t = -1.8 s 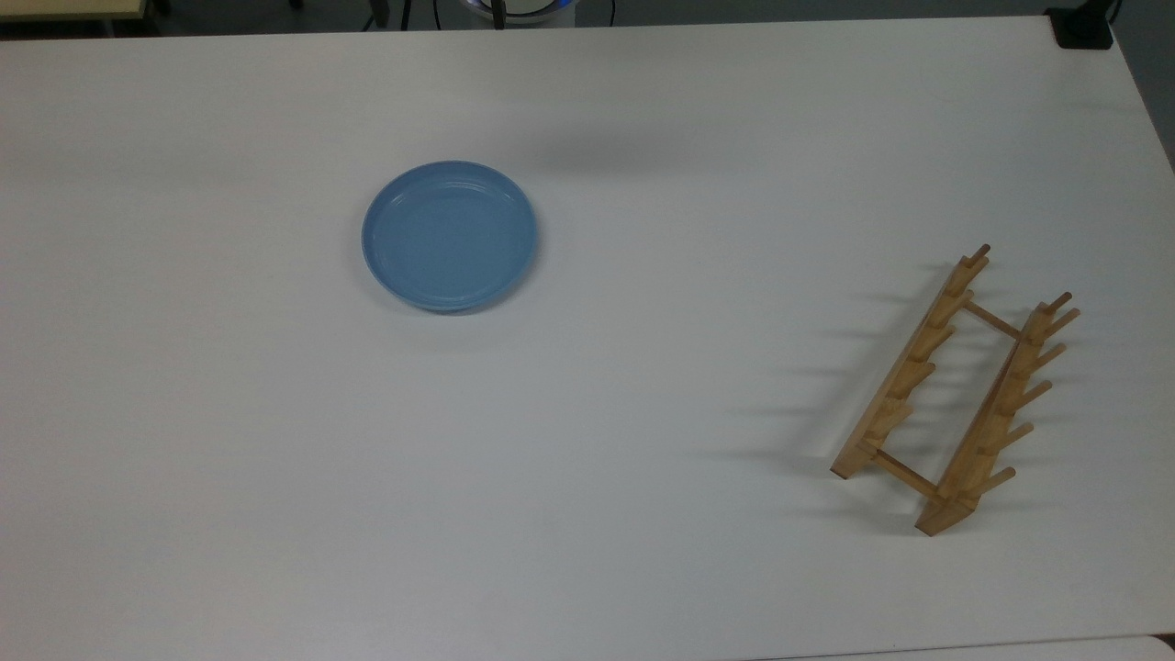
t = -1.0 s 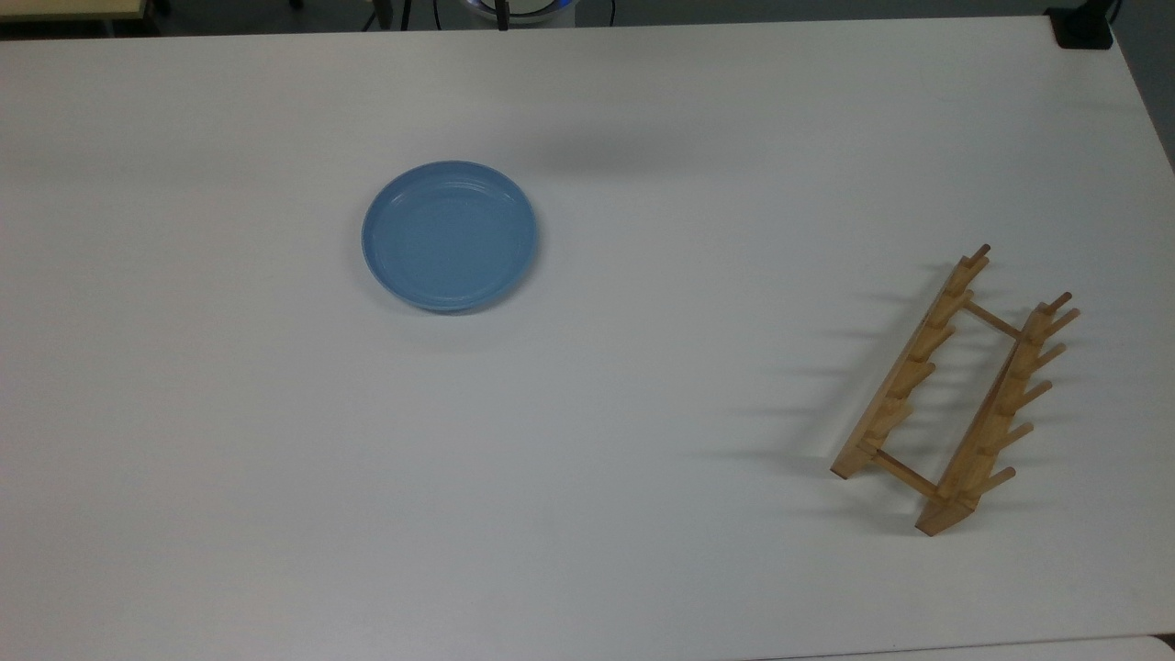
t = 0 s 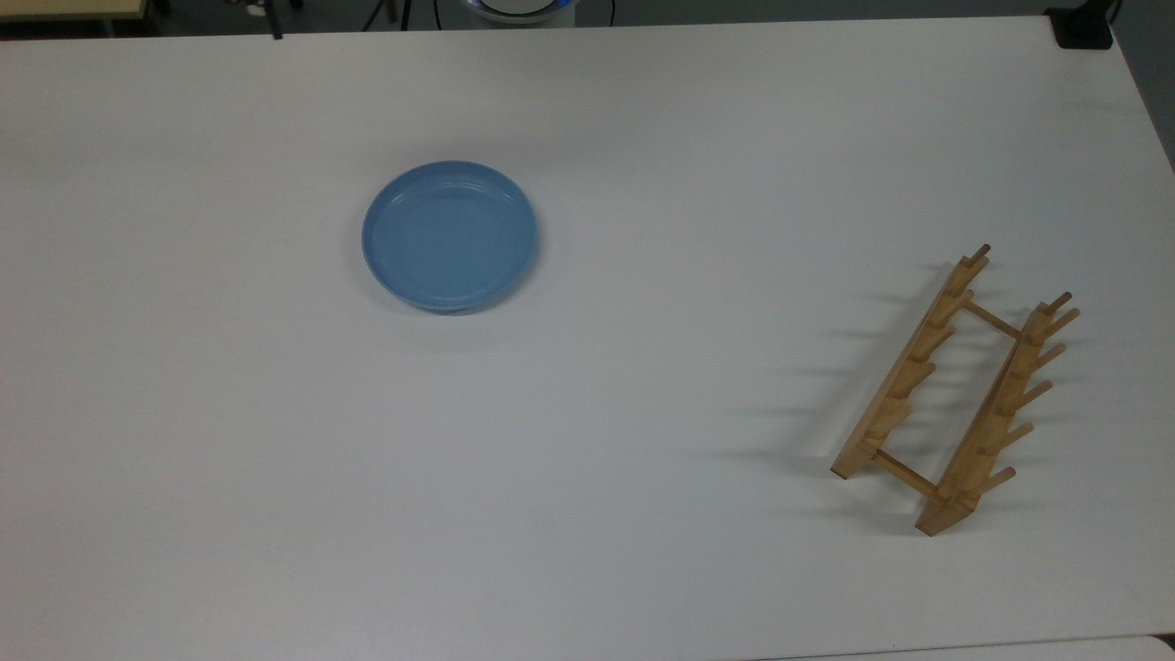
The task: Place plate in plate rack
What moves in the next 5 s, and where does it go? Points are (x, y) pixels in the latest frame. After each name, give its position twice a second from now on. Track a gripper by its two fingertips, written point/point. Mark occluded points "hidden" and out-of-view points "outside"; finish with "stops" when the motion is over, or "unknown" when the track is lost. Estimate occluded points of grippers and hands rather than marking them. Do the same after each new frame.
blue plate: (450, 237) (450, 237) (450, 237) (450, 237) (454, 243) (449, 260) (440, 260) (578, 243) (796, 205) (916, 243) (1013, 279)
gripper: (288, 32)/(392, 19) (249, 152)/(337, 145) (295, 228)/(371, 227) (331, 243)/(390, 247) (360, 249)/(383, 251) (365, 254)/(371, 254) (331, 233)/(336, 234) (450, 195)/(455, 196) (660, 125)/(666, 127) (807, 143)/(812, 145) (888, 209)/(894, 211)

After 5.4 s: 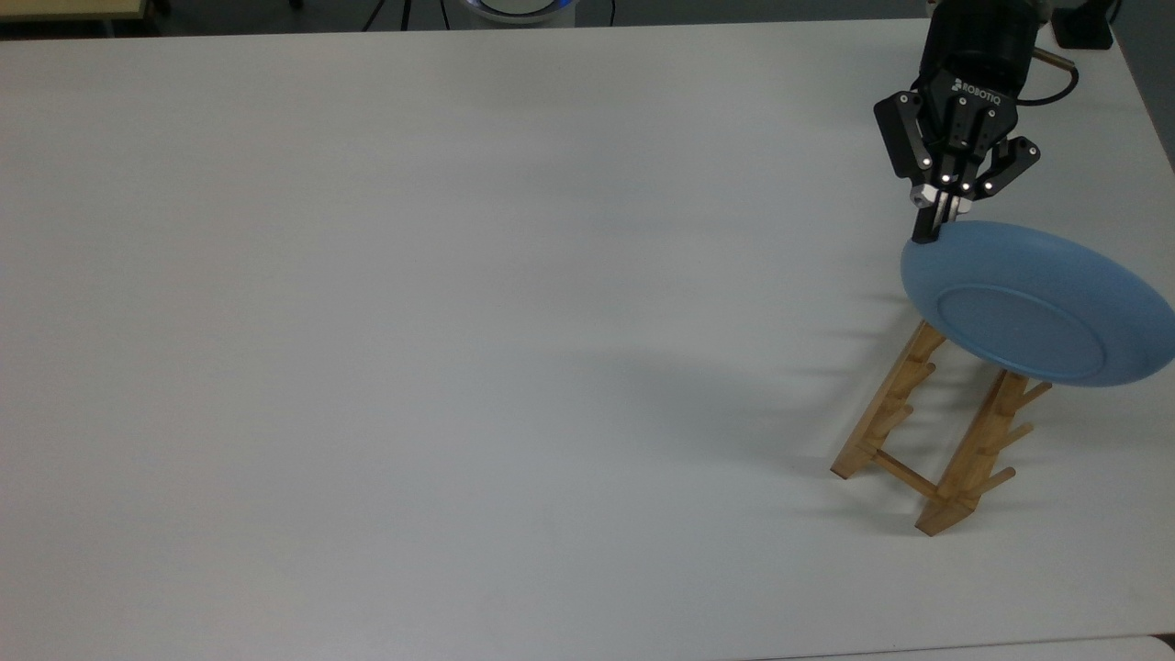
blue plate: (1041, 303) (1045, 316) (1034, 328) (1029, 335) (992, 343) (987, 365) (997, 373) stops
gripper: (925, 238)/(930, 240) (943, 258)/(948, 259) (935, 275)/(939, 276) (932, 280)/(936, 281) (924, 281)/(935, 285) (893, 265)/(960, 289) (876, 229)/(980, 264) (788, 112)/(908, 144) outside/(724, 16) outside outside/(462, 9)

